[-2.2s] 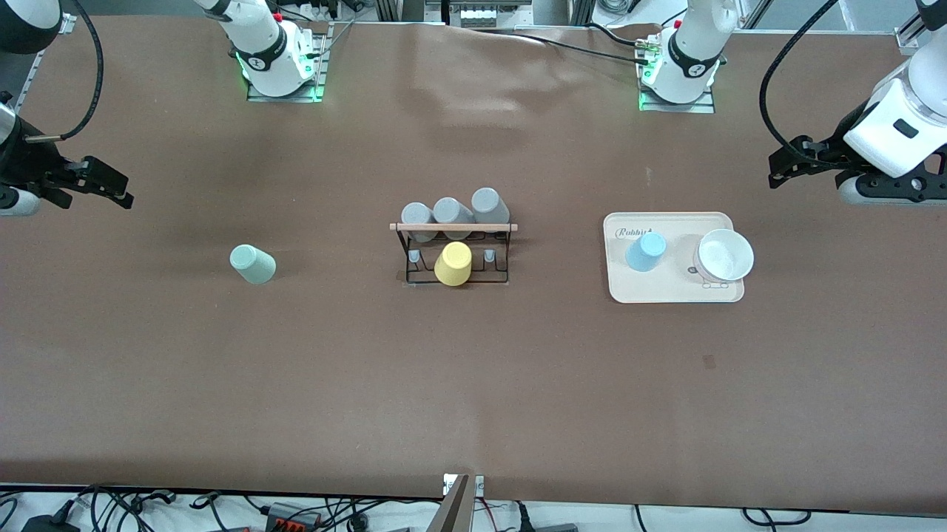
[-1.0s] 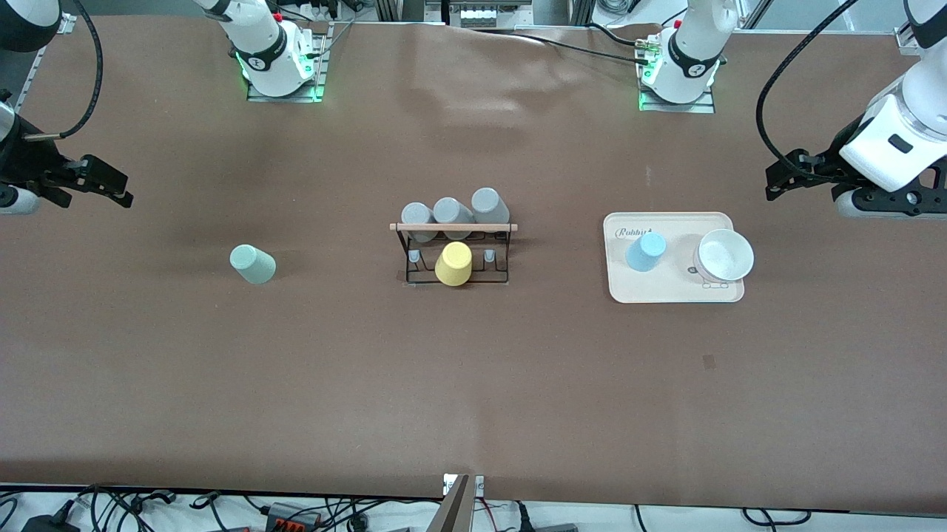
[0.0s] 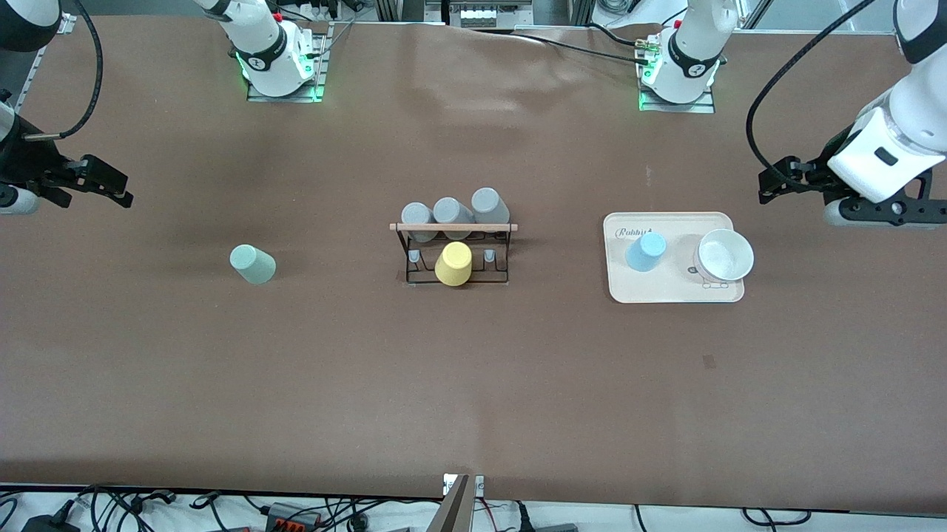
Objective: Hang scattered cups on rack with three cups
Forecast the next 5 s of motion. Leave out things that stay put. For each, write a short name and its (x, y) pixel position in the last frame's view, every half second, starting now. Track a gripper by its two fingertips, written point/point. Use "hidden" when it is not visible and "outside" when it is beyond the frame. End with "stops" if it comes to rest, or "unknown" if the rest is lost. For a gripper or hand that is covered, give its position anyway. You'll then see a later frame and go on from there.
light blue cup: (645, 251) (645, 251) (645, 251) (645, 251) (645, 251) (645, 251) (652, 258) (650, 268) (600, 272) (533, 265) hidden
robot's left gripper: (762, 198)/(822, 200) (731, 234)/(783, 235) (667, 247)/(712, 248) (640, 240)/(683, 241) (634, 240)/(675, 241) (633, 246)/(672, 249) (633, 249)/(661, 251) (655, 261)/(686, 263) (585, 261)/(621, 263) (497, 251)/(530, 246) (489, 251)/(520, 244)
robot's right gripper: (71, 202)/(127, 203) (71, 203)/(127, 203) (75, 206)/(130, 206) (79, 210)/(133, 211) (77, 209)/(132, 210) (71, 209)/(128, 210) (71, 209)/(129, 210) (74, 209)/(131, 210) (99, 220)/(154, 218) (113, 226)/(167, 224) (110, 232)/(165, 230)

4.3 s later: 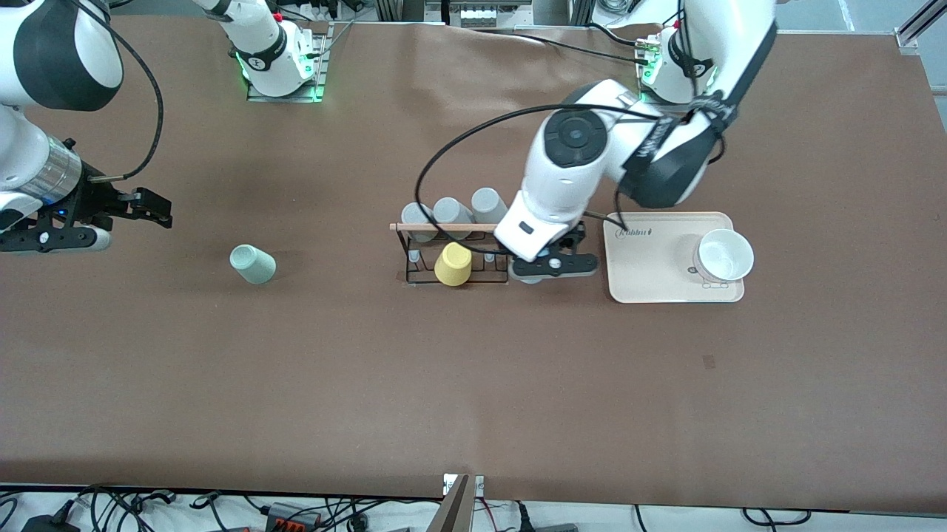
light blue cup: (533, 265) hidden hidden hidden hidden hidden (493, 260) stops
robot's left gripper: (515, 254)/(548, 252) (492, 252)/(523, 245) (476, 255)/(506, 249) (477, 253)/(507, 247) (484, 255)/(514, 249) (480, 254)/(509, 250) (475, 260)/(517, 252) (548, 259)/(598, 249) (677, 243)/(739, 245) (761, 226)/(822, 228) (782, 193)/(844, 203)
robot's right gripper: (113, 225)/(167, 223) (110, 231)/(165, 229) (110, 233)/(165, 231) (110, 235)/(165, 233) (110, 236)/(165, 233) (115, 235)/(168, 233) (116, 234)/(170, 232) (126, 230)/(178, 228) (158, 245)/(206, 242) (199, 255)/(241, 253) (221, 257)/(262, 258)

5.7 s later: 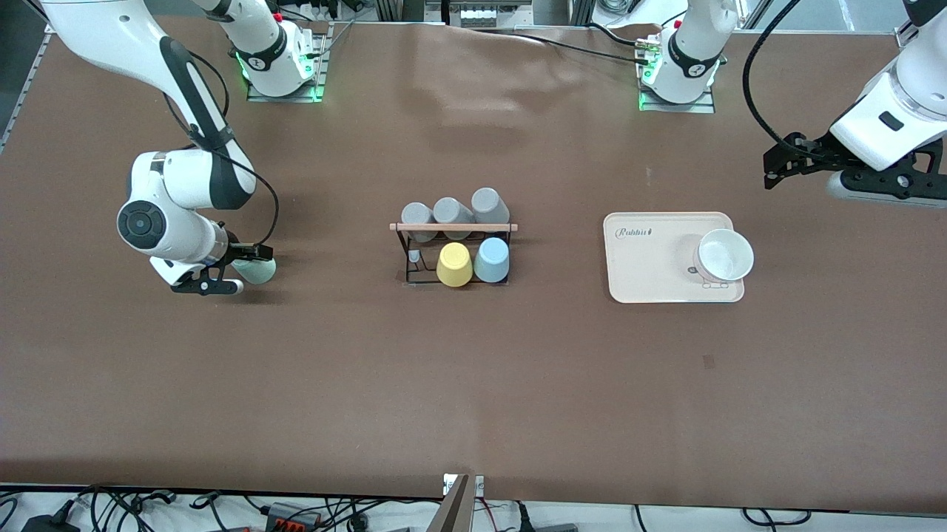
mint green cup: (253, 263) (249, 269) (246, 275) (276, 273) (330, 266) (384, 258) (404, 257) (413, 260) (415, 262) stops
robot's right gripper: (226, 255)/(265, 256) (229, 257)/(263, 259) (228, 265)/(256, 266) (234, 272)/(267, 270) (299, 259)/(334, 253) (365, 246)/(399, 246) (388, 239)/(420, 240) (390, 242)/(421, 244) (392, 250)/(422, 251) (395, 254)/(427, 256) (369, 263)/(415, 266)

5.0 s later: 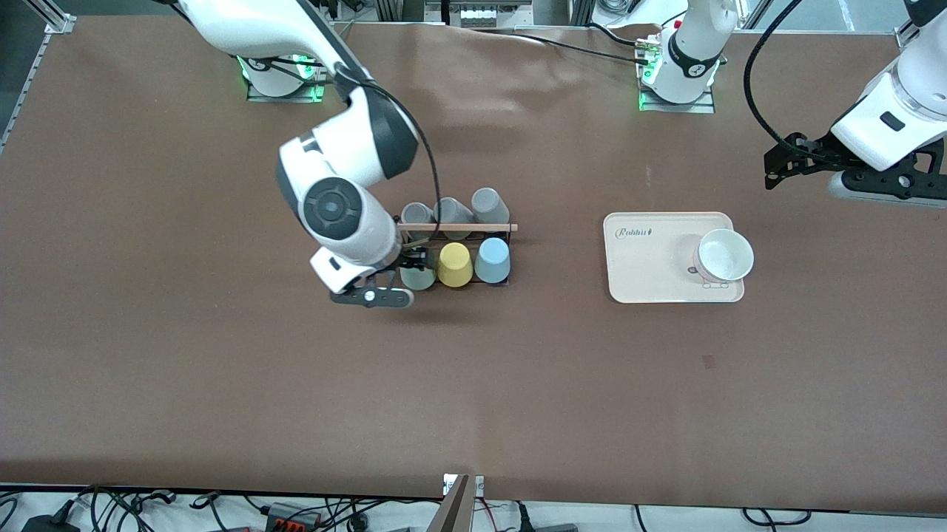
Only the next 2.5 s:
robot's right gripper: (371, 262)/(417, 266) (226, 272)/(278, 279) (87, 275)/(143, 281) (41, 257)/(101, 258) (49, 234)/(109, 234) (63, 203)/(122, 202)

